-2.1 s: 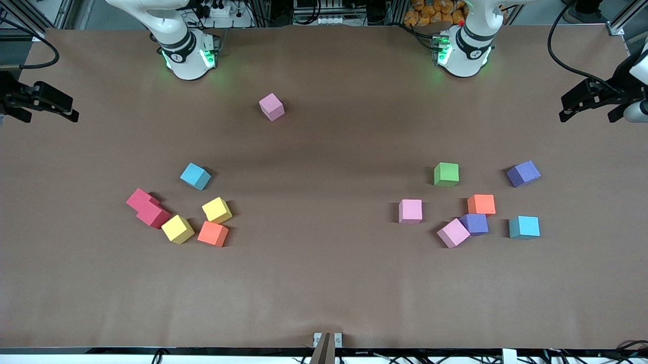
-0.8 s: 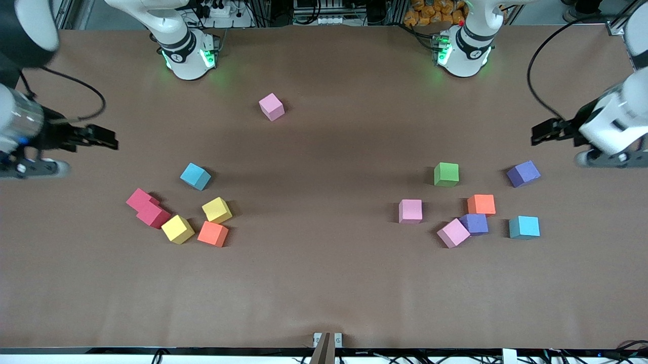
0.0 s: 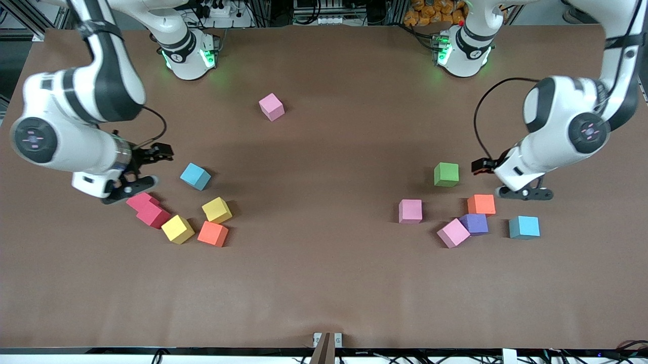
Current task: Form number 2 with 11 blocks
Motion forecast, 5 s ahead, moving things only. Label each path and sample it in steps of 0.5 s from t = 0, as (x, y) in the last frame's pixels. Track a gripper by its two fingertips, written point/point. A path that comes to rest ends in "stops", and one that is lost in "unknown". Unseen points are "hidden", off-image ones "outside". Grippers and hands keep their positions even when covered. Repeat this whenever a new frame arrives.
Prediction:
green block: (447, 174) (447, 174) (447, 174) (447, 174) (447, 174) (447, 174) (435, 167) (411, 151) (387, 135) (361, 124) (346, 122)
light blue block: (195, 176) (195, 176) (195, 176) (195, 176) (196, 177) (197, 177) (199, 179) (202, 182) (205, 186) (214, 187) (225, 185)
robot's left gripper: (476, 173)/(507, 174) (453, 183)/(481, 185) (443, 181)/(471, 182) (438, 179)/(464, 180) (436, 177)/(462, 177) (440, 178)/(456, 178) (438, 171)/(452, 172) (410, 156)/(424, 158) (378, 137)/(392, 139) (345, 118)/(359, 119) (332, 116)/(345, 118)
robot's right gripper: (139, 170)/(169, 157) (165, 177)/(190, 160) (174, 185)/(196, 166) (180, 185)/(199, 165) (184, 185)/(201, 165) (187, 185)/(204, 166) (191, 183)/(202, 170) (190, 184)/(201, 172) (187, 191)/(201, 180) (205, 188)/(220, 178) (215, 187)/(231, 178)

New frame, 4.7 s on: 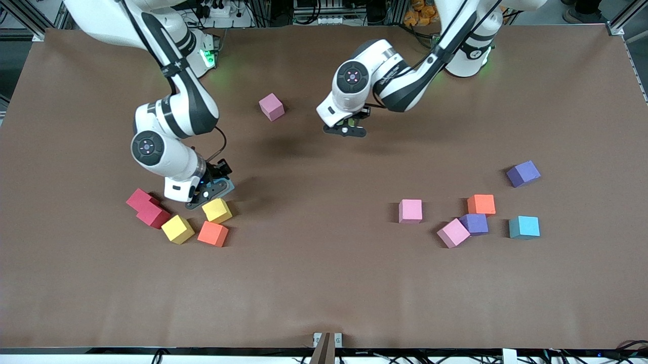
green block: (350, 122) (344, 122) (338, 122) (335, 120) (337, 120) (339, 119) (338, 117) stops
light blue block: (221, 186) (227, 185) (236, 181) (242, 178) (252, 172) (262, 166) (274, 157) (287, 147) (302, 136) (313, 120) (315, 117)
robot's left gripper: (338, 116)/(352, 117) (331, 115)/(344, 117) (330, 115)/(342, 117) (328, 113)/(341, 115) (328, 117)/(345, 117) (323, 120)/(347, 118) (332, 129)/(357, 124) (377, 171)/(403, 160) (414, 194)/(442, 185) (411, 202)/(439, 197) (414, 203)/(443, 203)
robot's right gripper: (211, 187)/(226, 178) (216, 187)/(232, 178) (228, 182)/(244, 174) (233, 180)/(249, 172) (239, 177)/(256, 170) (250, 171)/(266, 164) (259, 167)/(273, 156) (273, 159)/(282, 145) (295, 142)/(299, 127) (310, 127)/(311, 113) (312, 125)/(313, 111)

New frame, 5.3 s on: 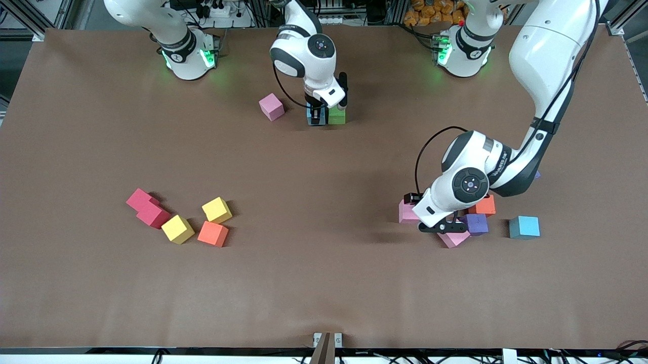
pink block: (410, 211) (410, 211) (410, 211) (410, 211) (410, 211) (410, 211) (410, 212) (411, 213) (412, 213) (408, 197) (394, 177)
robot's left gripper: (412, 202)/(440, 202) (408, 201)/(436, 202) (403, 201)/(430, 203) (402, 205)/(429, 206) (400, 207)/(427, 208) (399, 207)/(427, 209) (400, 209)/(427, 210) (402, 211)/(422, 212) (405, 214)/(420, 214) (407, 200)/(423, 197) (391, 182)/(404, 173)
robot's right gripper: (314, 122)/(314, 108) (314, 122)/(314, 108) (316, 122)/(316, 108) (317, 122)/(317, 108) (319, 126)/(319, 105) (316, 123)/(316, 101) (301, 130)/(305, 107) (253, 169)/(268, 145) (194, 201)/(218, 180) (190, 213)/(214, 195) (204, 217)/(226, 200)

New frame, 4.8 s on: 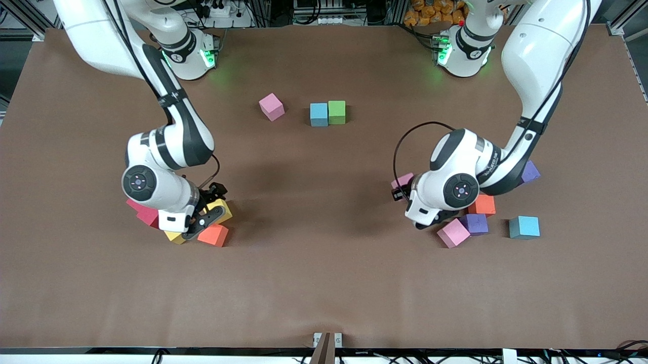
pink block: (405, 186) (381, 167) (381, 151) (388, 142) (378, 133) (367, 125) (361, 118) (356, 113) stops
yellow block: (217, 210) (217, 210) (217, 210) (217, 210) (217, 210) (222, 209) (238, 202) (258, 192) (277, 182) (291, 175) (302, 169)
robot's left gripper: (398, 190)/(412, 184) (377, 174)/(388, 163) (378, 158)/(384, 144) (389, 147)/(393, 133) (373, 141)/(374, 126) (368, 134)/(368, 120) (359, 126)/(358, 112) (355, 119)/(356, 105) stops
robot's right gripper: (199, 215)/(222, 198) (206, 218)/(228, 201) (206, 219)/(228, 203) (205, 219)/(224, 205) (208, 217)/(221, 208) (210, 214)/(223, 205) (224, 207)/(238, 199) (252, 193)/(267, 187) (268, 183)/(284, 178) (285, 175)/(301, 171) (296, 171)/(312, 167)

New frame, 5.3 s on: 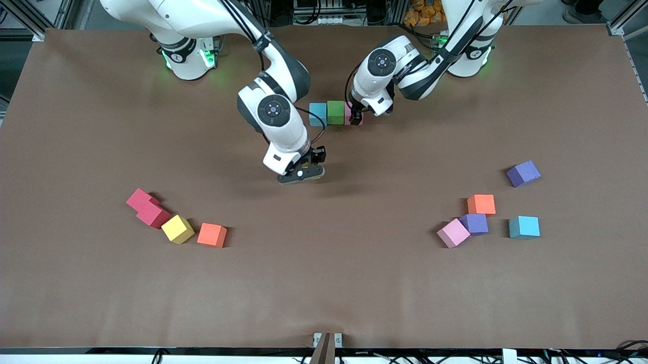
yellow block: (309, 166) (318, 164) (322, 158) (325, 155) (332, 148) (339, 143) (346, 138) (351, 134) stops
robot's left gripper: (352, 120)/(352, 99) (352, 121)/(353, 98) (352, 121)/(353, 98) (352, 121)/(353, 98) (353, 124)/(354, 101) (388, 157)/(392, 131) (427, 189)/(436, 164) (449, 209)/(457, 184) (455, 218)/(465, 193) (448, 229)/(460, 206) (446, 232)/(460, 211)
robot's right gripper: (300, 169)/(315, 166) (308, 165)/(323, 161) (312, 161)/(327, 158) (314, 158)/(329, 155) (321, 150)/(336, 148) (324, 147)/(338, 145) (336, 138)/(350, 136) (343, 134)/(357, 132) stops

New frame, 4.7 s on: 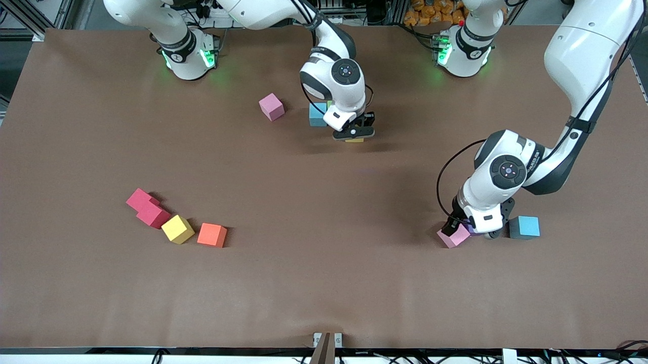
pink block: (454, 234) (454, 234) (454, 234) (454, 234) (454, 234) (454, 234) (453, 234) (452, 234) (451, 234) (437, 230) (391, 208)
robot's left gripper: (446, 230)/(459, 206) (445, 233)/(461, 212) (445, 236)/(462, 216) (443, 235)/(461, 216) (445, 239)/(462, 220) (445, 238)/(463, 220) (448, 238)/(467, 220) (448, 238)/(466, 221) (448, 236)/(461, 225) (429, 231)/(442, 222) (380, 206)/(396, 201)
robot's right gripper: (347, 131)/(361, 130) (347, 131)/(361, 129) (347, 129)/(361, 128) (348, 129)/(362, 127) (347, 128)/(362, 126) (343, 129)/(368, 128) (320, 159)/(347, 158) (266, 194)/(293, 184) (214, 224)/(237, 204) (193, 248)/(211, 223) (193, 251)/(207, 225)

